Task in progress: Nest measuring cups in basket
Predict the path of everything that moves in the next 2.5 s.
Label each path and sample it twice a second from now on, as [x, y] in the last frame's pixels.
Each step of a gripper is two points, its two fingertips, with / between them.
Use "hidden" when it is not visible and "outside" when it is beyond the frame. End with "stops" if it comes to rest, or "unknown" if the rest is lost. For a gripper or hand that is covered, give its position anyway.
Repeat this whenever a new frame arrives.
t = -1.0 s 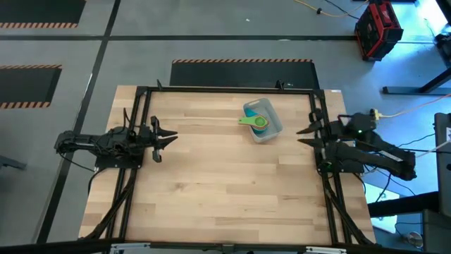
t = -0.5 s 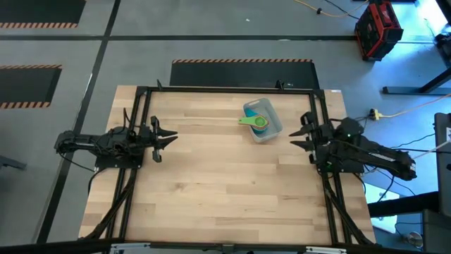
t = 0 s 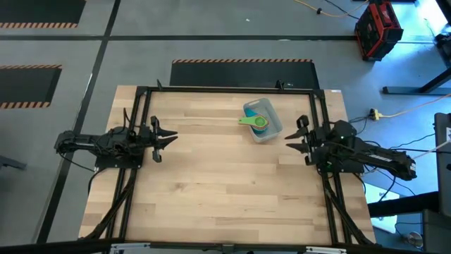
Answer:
robot's right gripper: [286, 144]/[285, 138] [283, 146]/[282, 140] [280, 133]/[281, 128] stops

